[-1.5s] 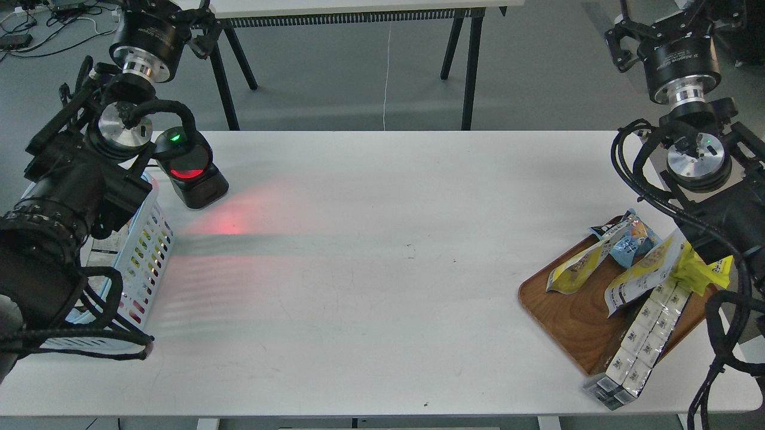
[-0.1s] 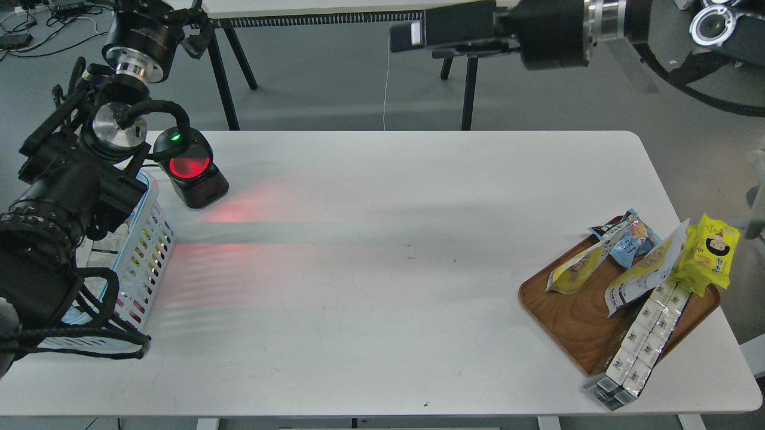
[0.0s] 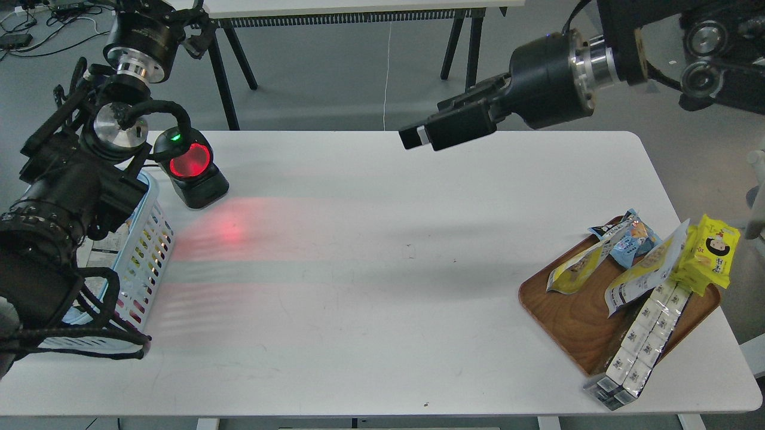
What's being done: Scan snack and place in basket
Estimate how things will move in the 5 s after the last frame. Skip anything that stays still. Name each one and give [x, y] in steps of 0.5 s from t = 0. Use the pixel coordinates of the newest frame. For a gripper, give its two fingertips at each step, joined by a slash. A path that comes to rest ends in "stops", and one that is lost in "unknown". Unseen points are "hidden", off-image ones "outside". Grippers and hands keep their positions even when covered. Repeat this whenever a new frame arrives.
yellow and white snack pouch: [585, 262] [585, 262] [585, 262] [585, 262] [578, 261] [571, 247] [509, 193] [434, 199] [381, 232] [363, 244] [365, 247]
robot's right gripper: [402, 131]/[438, 109] [511, 259]/[518, 206] [583, 266]/[584, 217] [592, 263]/[595, 234] [588, 250]/[588, 249] [587, 241]/[587, 241] [529, 180]/[529, 180] [452, 184]/[452, 184] [392, 215]/[392, 215] [376, 229]/[376, 229] [376, 232]/[376, 232]

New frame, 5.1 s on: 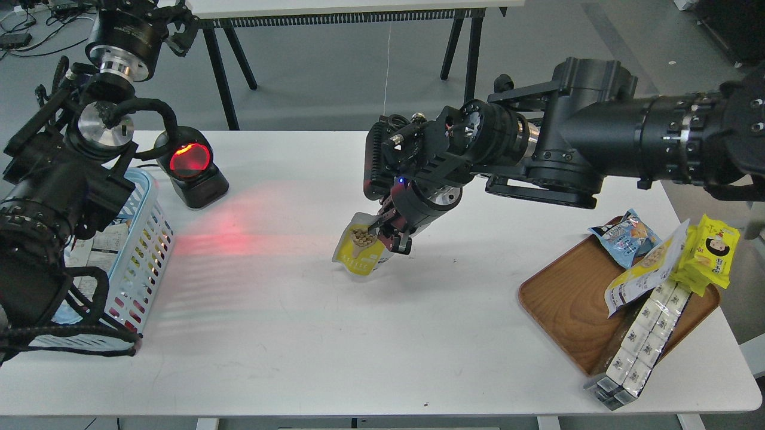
yellow and white snack pouch: [365, 246] [377, 245] [386, 245] [386, 245] [386, 245] [386, 245] [386, 245] [386, 245] [386, 245] [386, 245] [376, 240]
robot's left gripper: outside outside outside outside outside outside [453, 77]/[407, 61] [417, 208]/[394, 158] [400, 250]/[386, 204] [398, 250]/[391, 223] [393, 234]/[391, 228]
robot's right gripper: [376, 232]/[376, 232] [373, 233]/[373, 227] [337, 217]/[348, 165] [360, 91]/[393, 59] outside outside outside/[647, 18] [706, 2]/[640, 42] [707, 7]/[641, 47] [710, 6]/[643, 45] [717, 2]/[650, 42]

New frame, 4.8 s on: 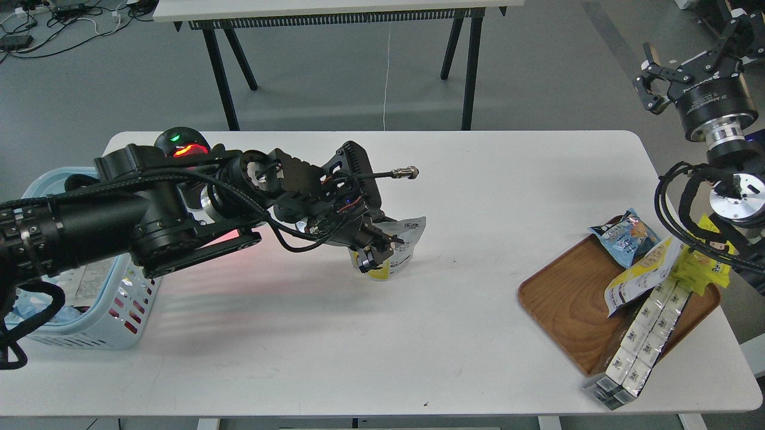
yellow and white snack pouch: [386, 246] [360, 230] [334, 215] [286, 187] [275, 186] [267, 187] [261, 190] [262, 186] [264, 182] [248, 161] [147, 141]
robot's left gripper: [397, 240]/[393, 226] [392, 223]/[392, 223] [394, 200]/[394, 200] [290, 170]/[290, 170] [271, 166]/[271, 166] [267, 165]/[267, 165] [261, 167]/[261, 167] [260, 165]/[260, 165] [262, 158]/[262, 158] [247, 142]/[247, 142] [130, 86]/[130, 86]
robot's right gripper: [717, 3]/[650, 42] [721, 2]/[653, 41] outside/[670, 37] outside/[679, 34] outside/[682, 37] stops

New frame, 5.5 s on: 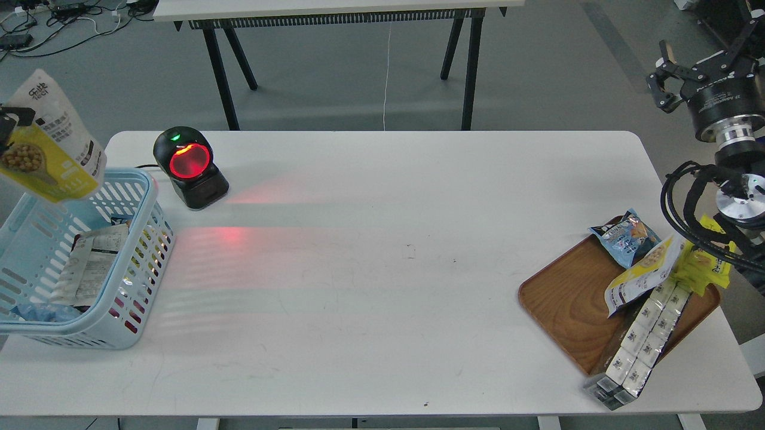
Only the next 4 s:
yellow and white snack pouch: [47, 141] [67, 192] [94, 191] [108, 210] [119, 210] [128, 205] stops
robot's left gripper: [26, 112]/[26, 112] [51, 164]/[51, 164] [92, 166]/[92, 165] [100, 169]/[95, 165] [124, 165]/[82, 137] outside outside outside/[138, 0] unknown
robot's right gripper: [738, 3]/[666, 40] [734, 1]/[662, 38] outside/[660, 34] outside/[661, 34] outside/[660, 35] outside/[673, 27] outside/[685, 2] outside/[654, 6] unknown

